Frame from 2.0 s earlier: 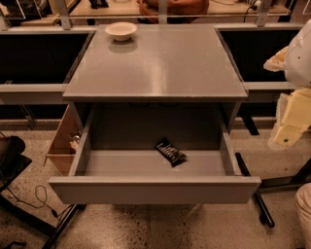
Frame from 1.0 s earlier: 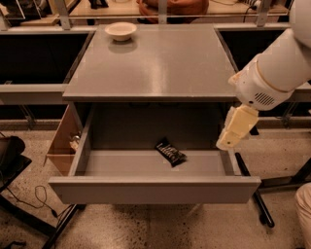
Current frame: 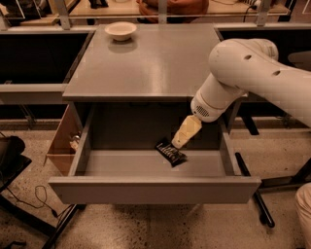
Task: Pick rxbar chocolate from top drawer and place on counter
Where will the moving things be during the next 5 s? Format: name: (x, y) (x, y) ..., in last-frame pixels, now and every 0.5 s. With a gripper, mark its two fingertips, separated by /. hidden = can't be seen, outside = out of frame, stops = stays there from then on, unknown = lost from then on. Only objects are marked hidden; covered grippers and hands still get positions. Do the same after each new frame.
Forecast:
black chocolate snack bar: (171, 152) (171, 152) (171, 152) (171, 152) (171, 152) (170, 153) (168, 155) (169, 156) (177, 147) (190, 117) (196, 93)
robot gripper with yellow fingers: (175, 147)/(184, 138) (169, 150)/(179, 141) (163, 153)/(174, 144) (157, 157)/(170, 146) (152, 160)/(165, 148) (153, 157)/(163, 148) (155, 155)/(160, 150) (155, 154)/(160, 149) (160, 145)/(165, 141) (172, 118)/(176, 113) (177, 95)/(181, 90)

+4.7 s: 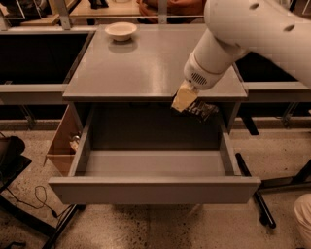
black chocolate snack bar: (194, 106) (196, 87) (198, 67) (197, 50) (192, 39) (185, 35) (177, 47) (174, 56) (176, 54) (172, 65) (171, 69)
robot gripper with yellow fingers: (175, 109)/(180, 104) (177, 89)/(181, 83) (179, 68)/(183, 63) (179, 50)/(182, 45) (174, 37)/(178, 33) (168, 31)/(172, 27) (163, 42)/(167, 38) (161, 50)/(165, 47) (163, 49)/(168, 45) (156, 52)/(167, 43) (153, 49)/(166, 39)

